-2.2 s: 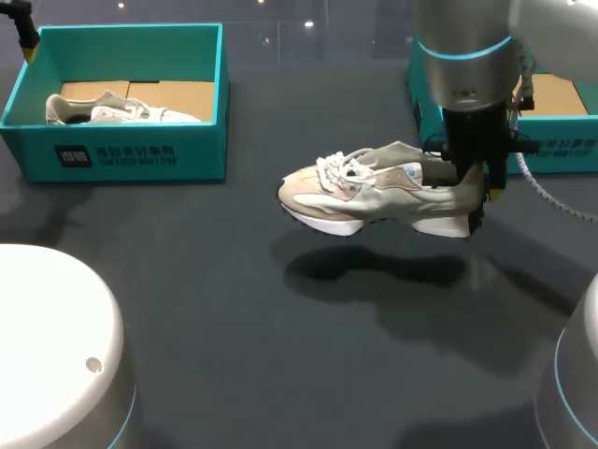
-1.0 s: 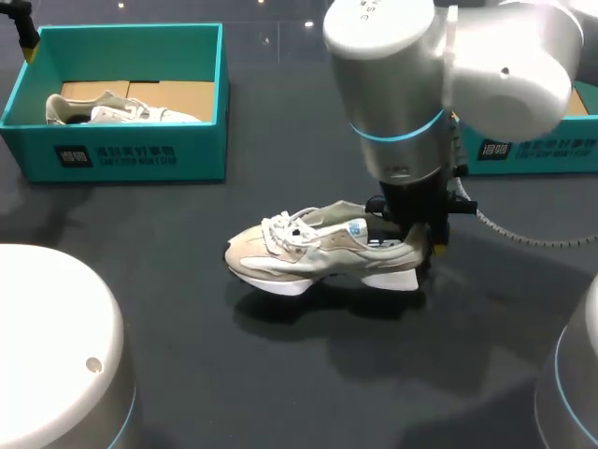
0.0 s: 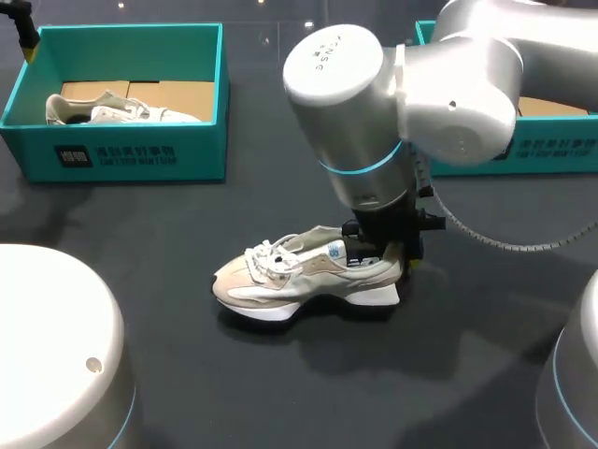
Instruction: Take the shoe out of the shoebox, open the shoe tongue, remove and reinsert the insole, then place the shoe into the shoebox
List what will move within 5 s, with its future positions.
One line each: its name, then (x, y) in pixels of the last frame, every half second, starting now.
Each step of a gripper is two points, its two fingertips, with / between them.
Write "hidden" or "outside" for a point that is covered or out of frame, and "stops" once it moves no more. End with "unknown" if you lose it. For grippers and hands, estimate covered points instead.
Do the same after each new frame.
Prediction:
beige and white sneaker: (308, 274) (305, 292) (304, 298) (304, 296) (300, 295) (296, 293) (301, 291) stops
robot's right gripper: (400, 266)/(410, 266) (395, 285)/(405, 284) (393, 294)/(403, 293) (393, 296)/(402, 296) (390, 295)/(400, 295) (384, 295)/(394, 295) (390, 295)/(400, 296) (382, 298)/(404, 300) (362, 286)/(410, 292) (363, 262)/(420, 269) (361, 260)/(413, 247)

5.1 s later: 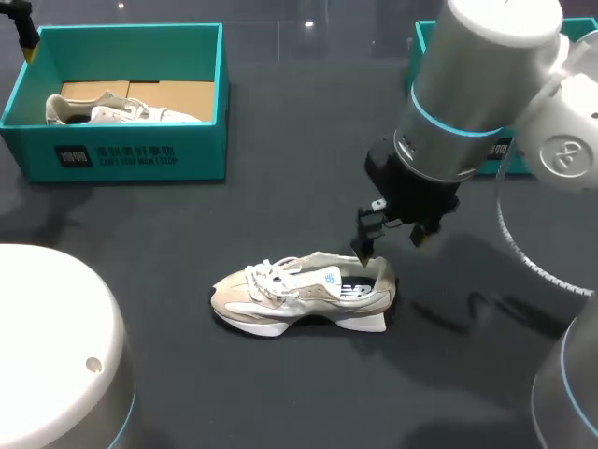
robot's right gripper: (361, 262)/(410, 245) (380, 270)/(407, 237) (409, 283)/(410, 238) (443, 297)/(437, 249) (453, 304)/(446, 255) (462, 314)/(454, 268) (452, 312)/(447, 267) (444, 313)/(440, 270) (441, 313)/(439, 270) (419, 317)/(419, 274) (406, 318)/(407, 275)

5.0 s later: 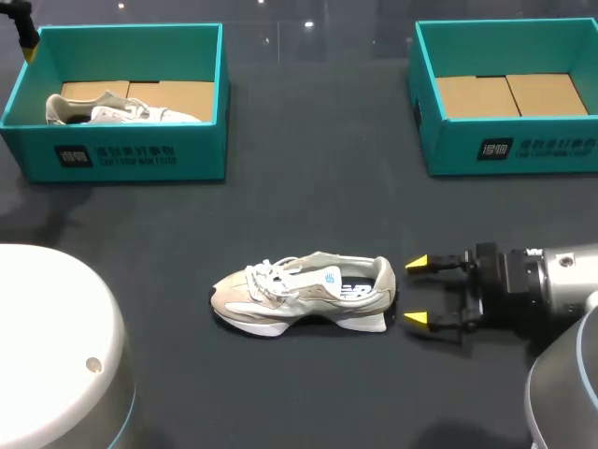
robot's left gripper: (25, 59)/outside (25, 59)/outside (25, 59)/outside (25, 59)/outside (25, 59)/outside (25, 59)/outside (25, 59)/outside (25, 59)/outside (41, 74)/outside (46, 74)/outside (99, 91)/(49, 108)
robot's right gripper: (406, 318)/(407, 275) (393, 318)/(394, 274) (383, 316)/(383, 272) (374, 317)/(374, 273) (368, 318)/(367, 274) (362, 321)/(360, 277) stops

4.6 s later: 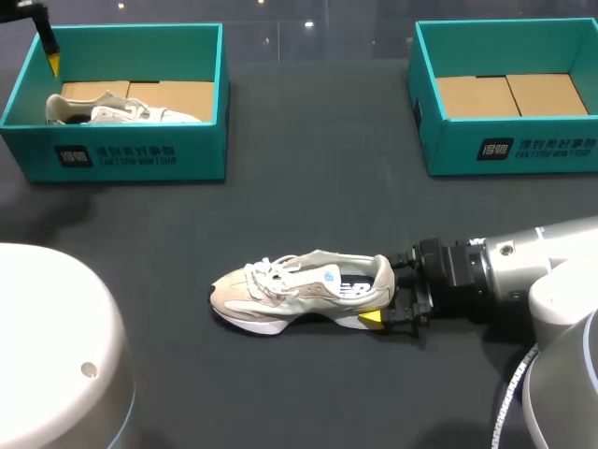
robot's left gripper: (52, 74)/outside (99, 94)/(52, 115) (102, 104)/(63, 134) (132, 137)/(113, 169) (168, 149)/(179, 182) (164, 154)/(174, 189) (189, 189)/(217, 222) (224, 231)/(275, 254) (238, 238)/(294, 254) (254, 257)/(313, 261) (277, 255)/(333, 258)

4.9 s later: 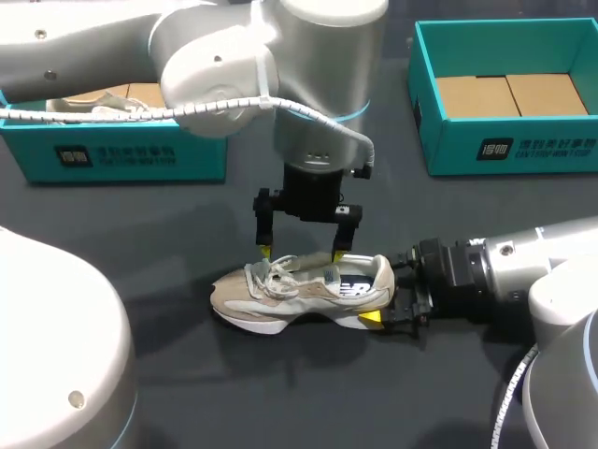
robot's left gripper: (273, 254)/(330, 257) (296, 262)/(346, 265) (310, 269)/(349, 274) (309, 276)/(343, 282) (306, 279)/(332, 286) (298, 276)/(320, 283) (294, 272)/(313, 278) (283, 268)/(293, 270) (269, 266)/(271, 266) (237, 272)/(239, 272) (224, 279)/(226, 278)

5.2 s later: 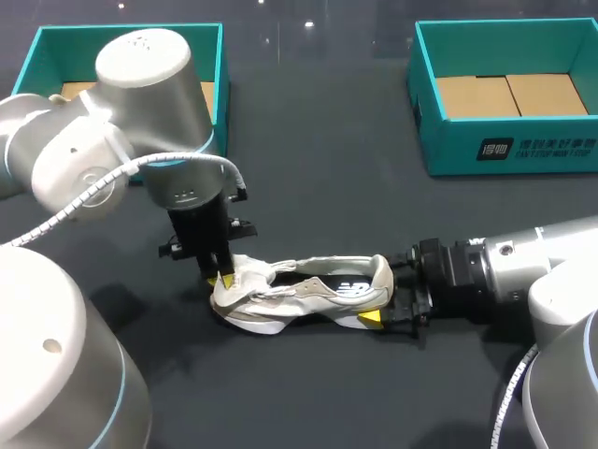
robot's left gripper: (223, 284)/(225, 284) (208, 285)/(226, 280) (201, 282)/(221, 277) (200, 260)/(224, 257) (209, 221)/(233, 223) (244, 183)/(263, 194) (290, 161)/(296, 173) (326, 194)/(326, 194) (333, 195)/(333, 195) (350, 245)/(350, 245) (348, 253)/(348, 253)

